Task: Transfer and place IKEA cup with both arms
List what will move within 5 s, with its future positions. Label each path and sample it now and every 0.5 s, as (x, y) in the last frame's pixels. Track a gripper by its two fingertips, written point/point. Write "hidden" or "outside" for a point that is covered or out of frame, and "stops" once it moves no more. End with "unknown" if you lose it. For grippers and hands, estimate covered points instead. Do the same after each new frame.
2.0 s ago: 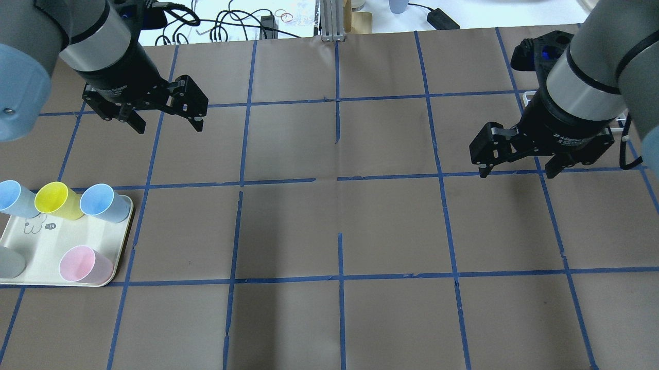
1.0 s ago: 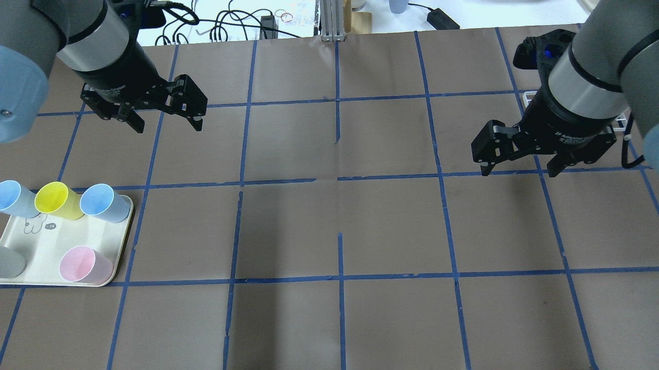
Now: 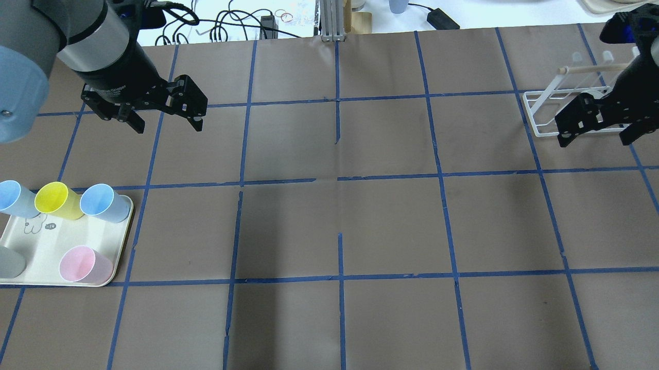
white plastic cup: hidden hidden (579, 112) (579, 112) (579, 112) (579, 112) (579, 112) (582, 111) (590, 102) (602, 93) (613, 90)
robot's left gripper: (145, 129)/(199, 127) (145, 129)/(198, 127) (145, 129)/(198, 127) (145, 129)/(198, 127) (145, 130)/(198, 128) (145, 130)/(198, 128) (145, 130)/(198, 128) (145, 130)/(198, 128) (145, 129)/(198, 127) (145, 128)/(197, 127) (163, 124)/(214, 118)
robot's right gripper: (562, 141)/(621, 140) (598, 126)/(649, 116) (598, 119)/(642, 106) (590, 111)/(630, 97) (583, 111)/(620, 98) (575, 110)/(612, 97) (574, 111)/(608, 98) (578, 108)/(603, 99) (587, 98)/(614, 88) (600, 87)/(629, 76) (614, 86)/(646, 73)

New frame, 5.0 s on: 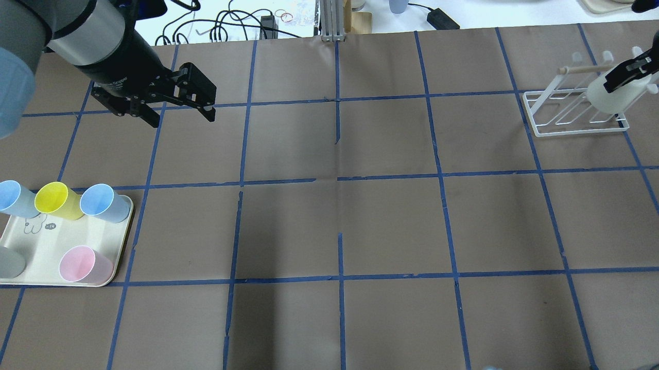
white plastic cup: (613, 90) (543, 108) (474, 126) (402, 138) (315, 112) (298, 102) (291, 92) (294, 99) (291, 104) stops
robot's left gripper: (163, 124)/(214, 118) (200, 140)/(246, 125) (222, 159)/(257, 136) (231, 159)/(248, 133) (255, 149)/(256, 116) (264, 141)/(257, 103) (266, 145)/(259, 107) (265, 138)/(256, 98) (274, 138)/(265, 99) (281, 134)/(275, 101) (285, 127)/(282, 109)
robot's right gripper: (614, 86)/(646, 73) (578, 100)/(614, 94) (477, 119)/(515, 120) (395, 125)/(431, 137) (315, 89)/(343, 124) (302, 78)/(318, 123) (300, 67)/(309, 118) (302, 79)/(310, 126) stops

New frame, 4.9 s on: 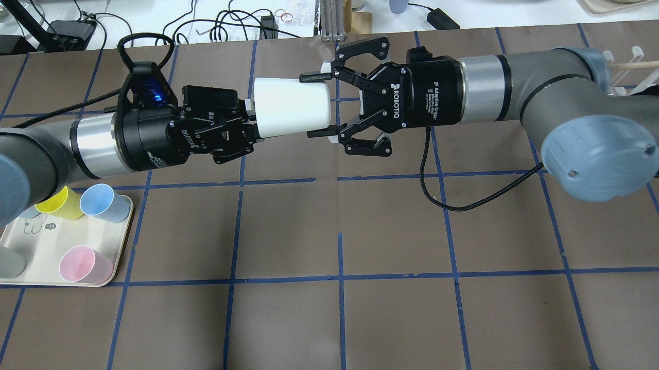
white plastic cup: (292, 107) (294, 105) (290, 101) (286, 107) (284, 116) (236, 166) (165, 206) (86, 225) (25, 237) (15, 252) (19, 258)
robot's left gripper: (284, 128)/(280, 107) (285, 122)/(284, 112) (285, 118)/(284, 113) (284, 117)/(283, 116) (274, 140)/(274, 139) (224, 181)/(225, 180) (151, 213)/(152, 212) (58, 225)/(60, 225) outside outside (2, 255)/(3, 256)
robot's right gripper: (301, 83)/(308, 130) (301, 81)/(308, 129) (301, 79)/(309, 130) (311, 64)/(319, 131) (376, 31)/(376, 98) (418, 88)/(439, 140) (475, 137)/(520, 171) (480, 154)/(538, 169) (467, 160)/(525, 167) (468, 160)/(527, 165) (472, 160)/(532, 166)

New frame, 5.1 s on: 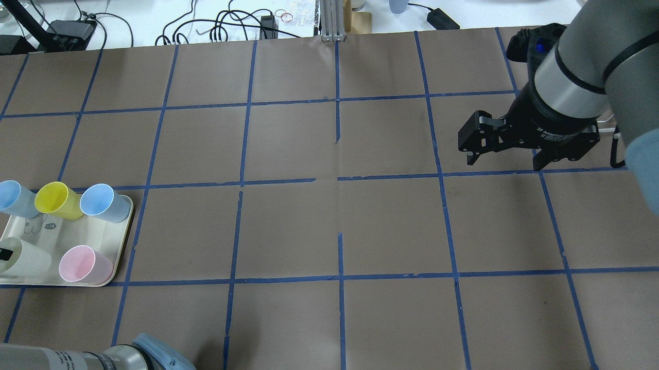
white plastic cup: (23, 258) (31, 255) (34, 257) (36, 259) stops
robot's left gripper: (7, 255)/(8, 255) (19, 251)/(20, 251) (24, 253)/(25, 253) (26, 255)/(27, 256) (19, 256)/(28, 259) outside/(21, 257) outside/(22, 239) (25, 195)/(60, 205) (89, 167)/(133, 169) (131, 143)/(186, 136) (128, 134)/(186, 131)
robot's right gripper: (473, 160)/(533, 165) (474, 162)/(536, 168) (475, 175)/(537, 181) (473, 176)/(534, 181) (473, 174)/(535, 179) (474, 173)/(535, 178) (473, 176)/(534, 181) (474, 183)/(535, 188) stops

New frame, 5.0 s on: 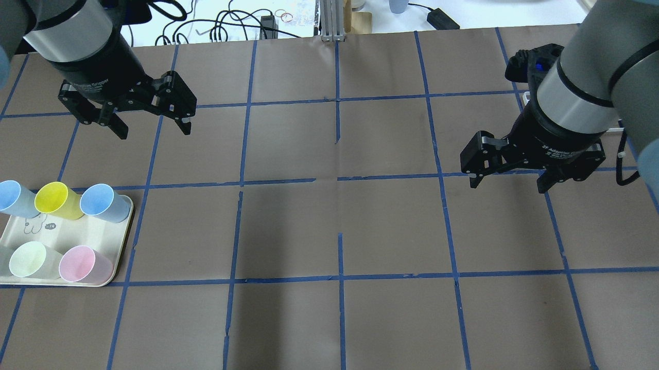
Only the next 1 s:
robot's left gripper: (128, 134)/(186, 131) (143, 122)/(198, 119) (143, 123)/(197, 123)

